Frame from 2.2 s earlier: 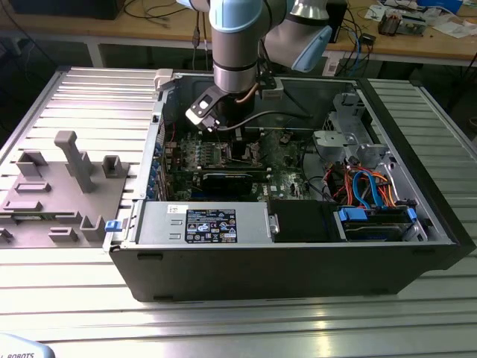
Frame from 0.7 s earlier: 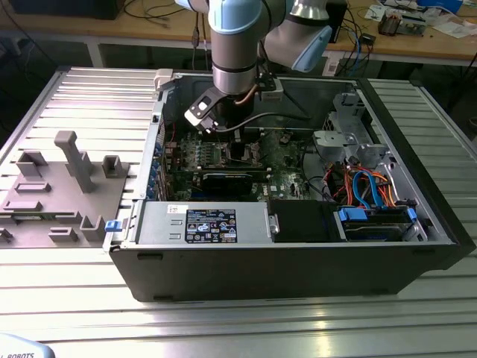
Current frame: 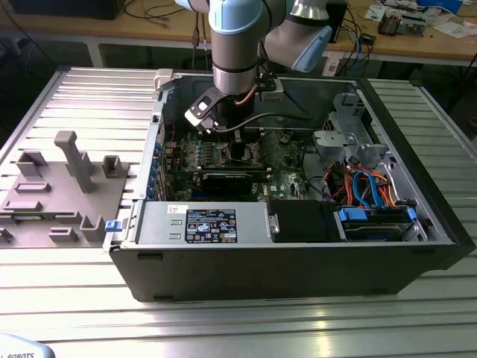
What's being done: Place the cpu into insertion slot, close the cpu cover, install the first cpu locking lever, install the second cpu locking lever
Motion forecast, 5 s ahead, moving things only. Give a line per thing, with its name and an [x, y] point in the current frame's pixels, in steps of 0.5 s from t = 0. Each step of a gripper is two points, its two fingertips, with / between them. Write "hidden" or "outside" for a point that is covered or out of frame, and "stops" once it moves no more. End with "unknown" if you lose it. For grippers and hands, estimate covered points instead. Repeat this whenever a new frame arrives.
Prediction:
gripper: [236, 162]/[234, 148] [236, 163]/[234, 147] [236, 163]/[234, 147] [236, 158]/[234, 142] [236, 156]/[234, 146] [237, 153]/[236, 149] [238, 152]/[238, 152] [239, 154]/[239, 154] [239, 150]/[239, 150] [240, 146]/[240, 146] [244, 145]/[244, 145]

